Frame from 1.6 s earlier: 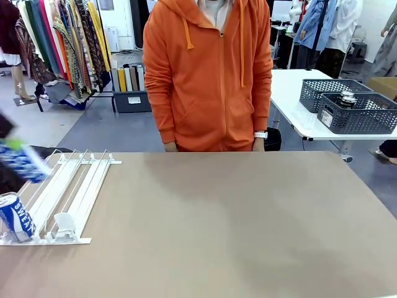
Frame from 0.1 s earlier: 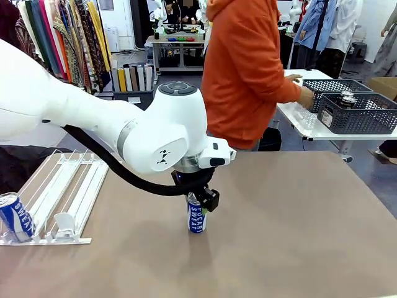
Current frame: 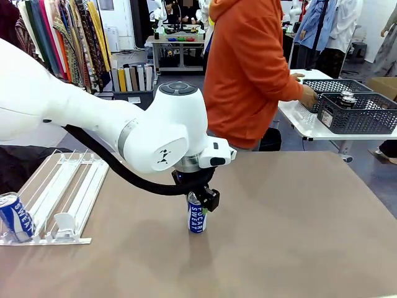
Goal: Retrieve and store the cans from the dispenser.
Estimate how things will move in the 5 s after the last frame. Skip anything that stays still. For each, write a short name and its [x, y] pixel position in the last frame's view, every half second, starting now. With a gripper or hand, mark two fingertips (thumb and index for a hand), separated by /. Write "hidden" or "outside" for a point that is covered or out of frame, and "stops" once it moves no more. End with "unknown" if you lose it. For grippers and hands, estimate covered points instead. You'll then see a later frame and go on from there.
blue Pocari Sweat can: [197, 212] [197, 211] [197, 210] [197, 210] [197, 210] [197, 210] [197, 210] [197, 210] [197, 210] [197, 210] [207, 206]
dark gray plastic basket: [335, 96] [341, 74] [355, 71] [348, 137] [325, 182] [330, 187] stops
hand on the left: [316, 95]/[315, 106] [330, 76]/[329, 84] [337, 71]/[338, 79] [299, 116]/[304, 131] [277, 140]/[274, 159] [261, 133]/[262, 152] [195, 153]/[192, 163] [173, 159]/[170, 167] [171, 159]/[167, 168] [184, 155]/[180, 166] [210, 160]/[202, 175]
hand on the right: [298, 81]/[305, 75] [303, 66]/[308, 61] [316, 64]/[321, 59] [329, 108]/[335, 104] [319, 143]/[327, 140] [308, 138]/[317, 138] [260, 149]/[265, 156] [249, 153]/[252, 162] [249, 155]/[252, 164] [249, 153]/[252, 162] [253, 149]/[256, 158]
robot's left gripper: [206, 212]/[193, 202] [211, 211]/[191, 196] [189, 160]/[165, 147] outside outside outside outside outside [5, 178]/outside [20, 189]/outside [26, 198]/outside

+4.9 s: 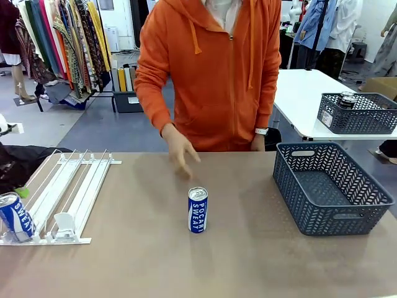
blue Pocari Sweat can: [197, 210] [245, 189] [293, 168] [321, 158] [320, 163] [319, 166] stops
blue Pocari Sweat can: [16, 217] [16, 218] [16, 218] [15, 216] [12, 210] [9, 197] [5, 174] [2, 152] [54, 165] [120, 186] [186, 208]
hand on the left: [200, 161]/[191, 176] [251, 156]/[247, 169] [302, 151]/[303, 162] [323, 144]/[326, 153] [297, 133]/[301, 143] [265, 132]/[269, 141] [224, 143]/[225, 152] [184, 154]/[181, 163] [179, 154]/[176, 163] [184, 150]/[181, 160] [188, 147]/[185, 156]
hand on the right: [252, 150]/[255, 158] [260, 149]/[263, 157] [268, 148]/[270, 156] [272, 148]/[274, 156] [270, 149]/[272, 158] [265, 150]/[268, 159] [256, 152]/[259, 161] [247, 153]/[250, 163] [250, 153]/[252, 163] [255, 153]/[258, 163] [261, 153]/[263, 163]
robot's left gripper: [24, 195]/outside [28, 209]/outside [28, 211]/outside [23, 215]/[3, 214] [22, 214]/[3, 213] outside outside outside [52, 152]/[31, 149] [191, 201]/[174, 189] [206, 211]/[192, 199]

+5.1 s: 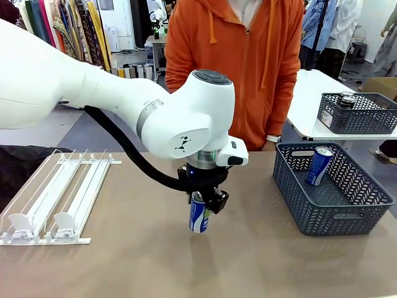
blue Pocari Sweat can: [199, 212] [201, 214] [203, 216] [203, 219] [203, 219] [203, 219] [203, 219] [297, 144] [299, 168] stops
hand on the left: [189, 146]/[186, 156] [193, 145]/[190, 155] [197, 145]/[193, 155] [187, 145]/[184, 155] [185, 142]/[181, 153] [206, 151]/[195, 161] [215, 199]/[204, 219] [297, 127]/[302, 142] [309, 153]/[313, 161] [253, 154]/[255, 162] [198, 154]/[196, 163]
hand on the right: [262, 153]/[264, 163] [265, 154]/[267, 163] [268, 154]/[270, 164] [257, 155]/[260, 164] [254, 155]/[256, 164] [252, 154]/[255, 163] [255, 150]/[258, 159] [258, 151]/[261, 159] [261, 151]/[264, 160] [253, 152]/[255, 161] [244, 153]/[247, 162]
robot's left gripper: [207, 214]/[193, 202] [212, 216]/[197, 206] [212, 218]/[196, 208] [215, 214]/[191, 200] [194, 170]/[164, 161] [61, 137]/[47, 152] [1, 156]/[3, 188] [7, 147]/[7, 176] stops

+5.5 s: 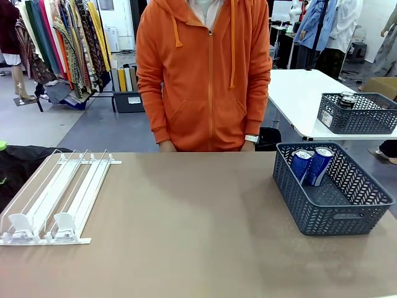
blue Pocari Sweat can: [319, 166] [319, 166] [319, 166] [322, 150] [343, 97] [327, 74] [312, 86] [316, 94] stops
blue Pocari Sweat can: [299, 168] [299, 168] [299, 168] [304, 154] [338, 102] [332, 78] [320, 90] [325, 99] stops
dark gray plastic basket: [331, 188] [331, 188] [331, 188] [338, 171] [361, 107] [344, 74] [328, 85] [334, 96] stops
hand on the left: [176, 155]/[173, 165] [201, 142]/[197, 150] [257, 139]/[252, 156] [292, 136]/[292, 154] [338, 95]/[338, 107] [339, 75]/[337, 84] [322, 85]/[320, 93] [318, 92]/[317, 99] [257, 144]/[254, 151] [164, 158]/[161, 167] [164, 160]/[161, 169]
hand on the right: [241, 153]/[244, 163] [250, 151]/[255, 155] [302, 144]/[311, 150] [330, 128]/[342, 133] [333, 82]/[344, 82] outside outside outside [276, 129]/[279, 138] [247, 150]/[251, 159] [241, 153]/[244, 162]

